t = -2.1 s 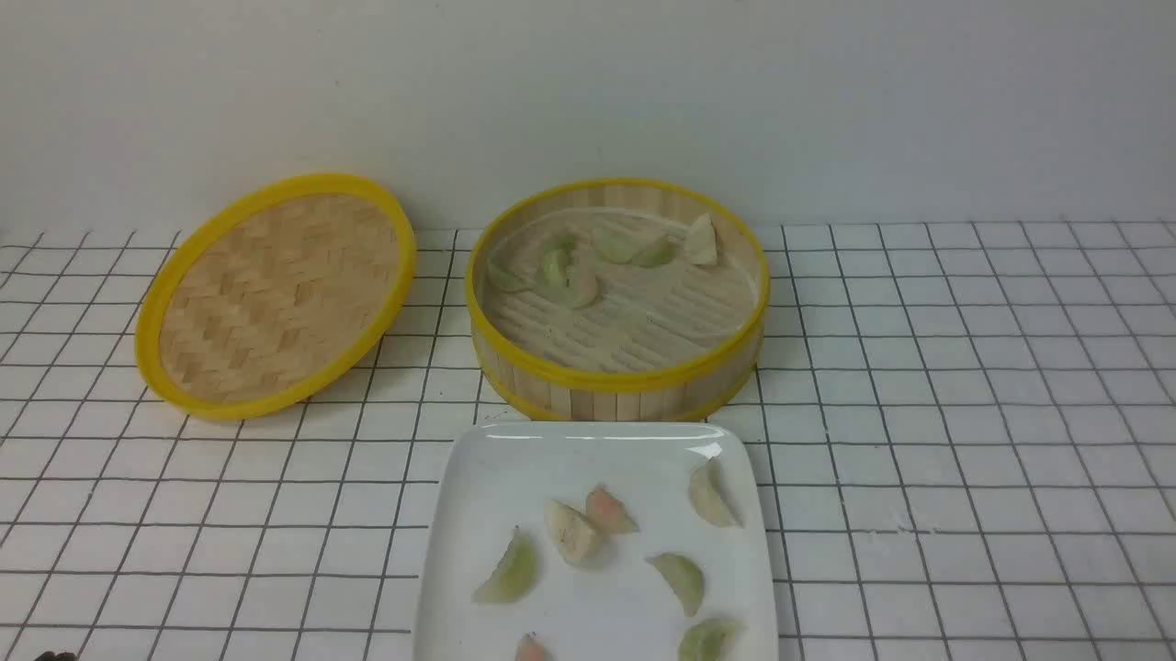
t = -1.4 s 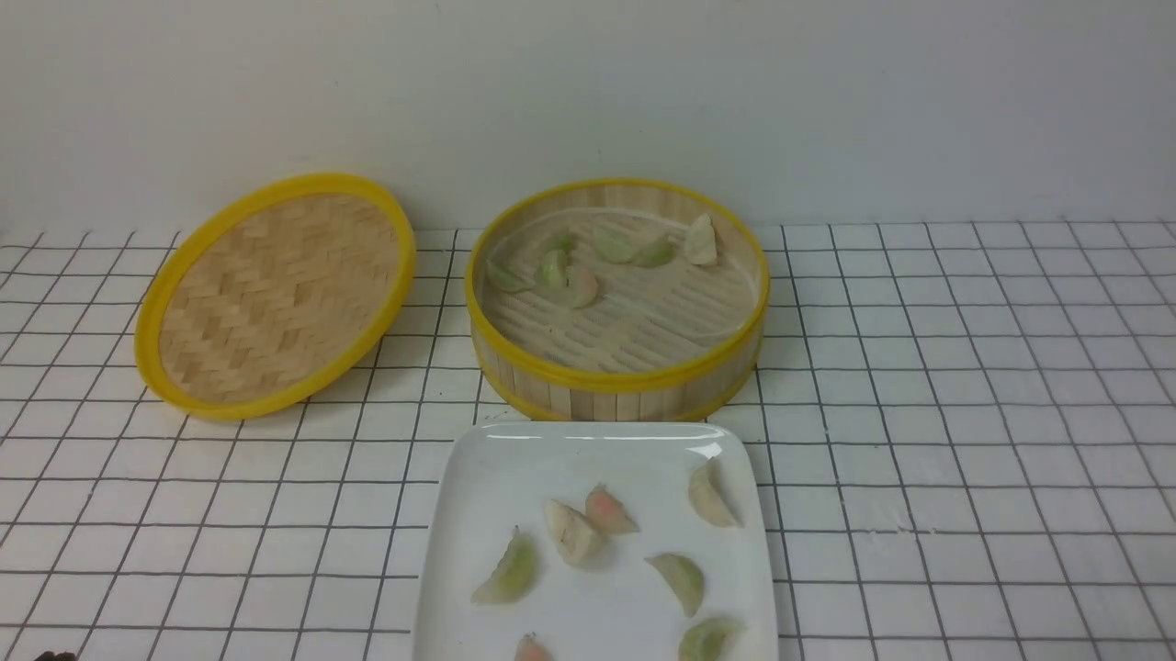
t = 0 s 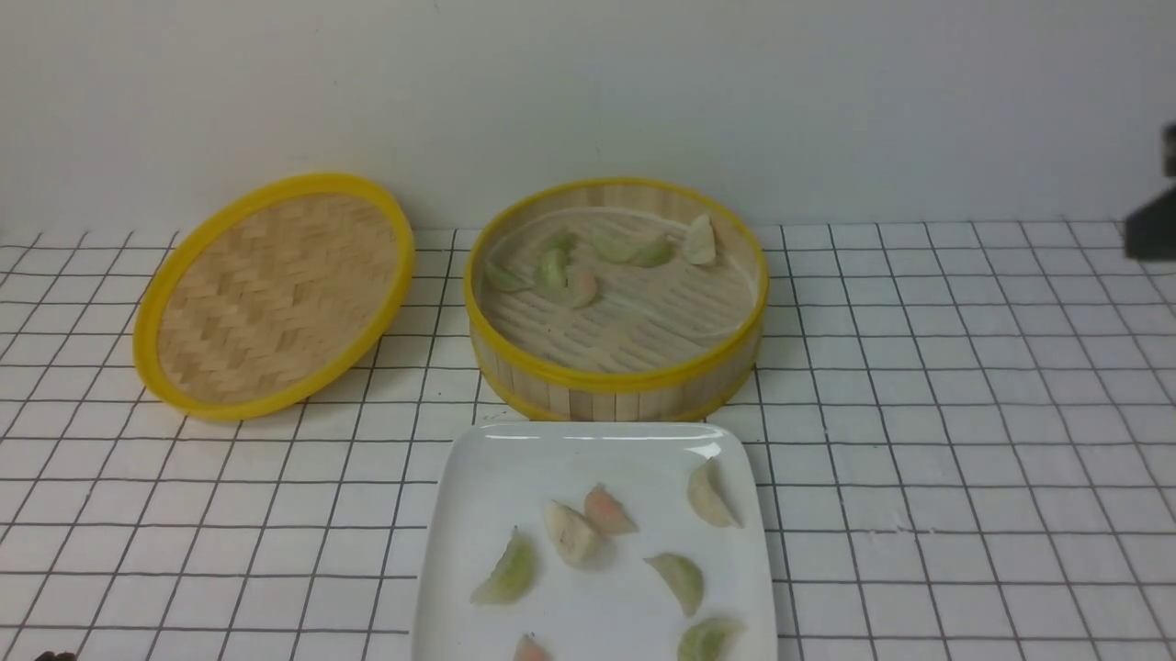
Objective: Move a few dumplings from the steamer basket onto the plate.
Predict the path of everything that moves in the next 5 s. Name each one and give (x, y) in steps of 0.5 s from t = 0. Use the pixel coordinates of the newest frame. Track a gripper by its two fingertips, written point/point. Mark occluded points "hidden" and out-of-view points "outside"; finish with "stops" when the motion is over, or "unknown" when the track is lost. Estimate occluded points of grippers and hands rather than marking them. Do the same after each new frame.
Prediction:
white dumpling: (700, 241) (700, 241) (701, 242) (704, 244) (710, 241) (713, 228) (618, 275) (619, 495) (620, 541) (619, 572) (619, 577)
robot's right gripper: (1137, 228)/(1138, 228) (781, 143)/(783, 143) (659, 228)/(682, 226) (685, 266)/(728, 262) (685, 250)/(726, 247) (700, 244)/(728, 242) (566, 273)/(599, 261) (599, 514)/(631, 495) (584, 468)/(643, 433) (647, 203)/(702, 183) (635, 235)/(681, 212)

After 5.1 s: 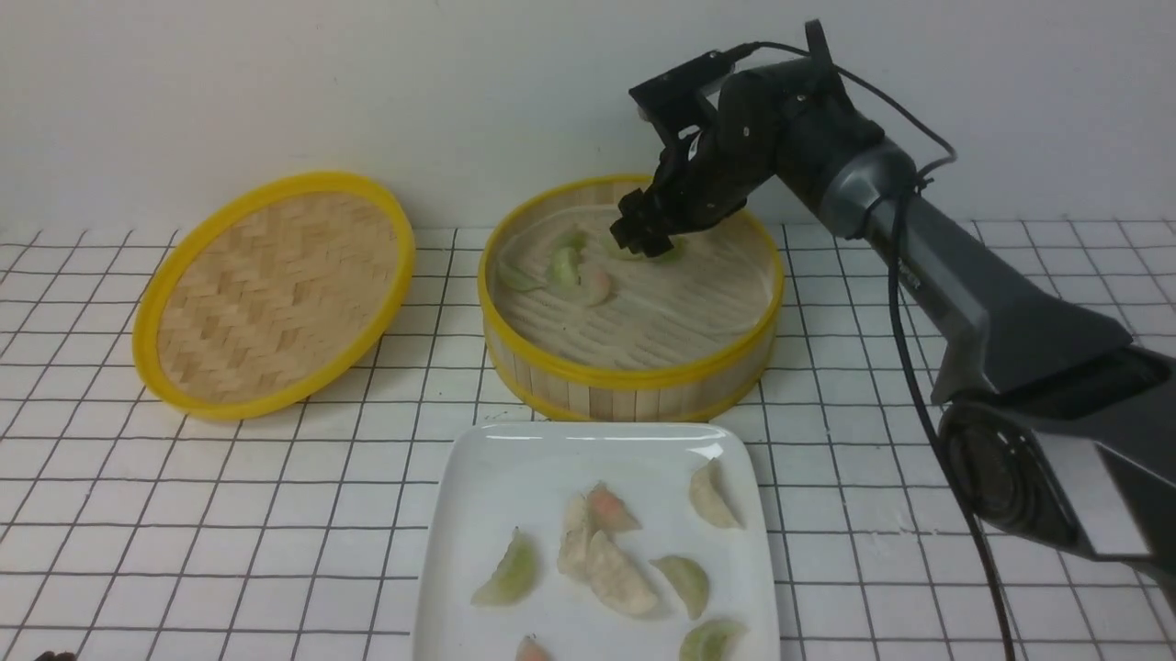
green dumpling: (665, 248) (663, 250) (661, 253) (660, 255) (663, 232) (684, 194) (667, 365) (641, 539) stops
robot's right gripper: (634, 238)/(679, 214) (634, 248)/(677, 220) (652, 234)/(694, 203) (645, 261)/(684, 230) (656, 260)/(679, 243) (670, 184)/(700, 171) (673, 500)/(706, 484) (637, 516)/(699, 480) (803, 239)/(805, 238) outside outside

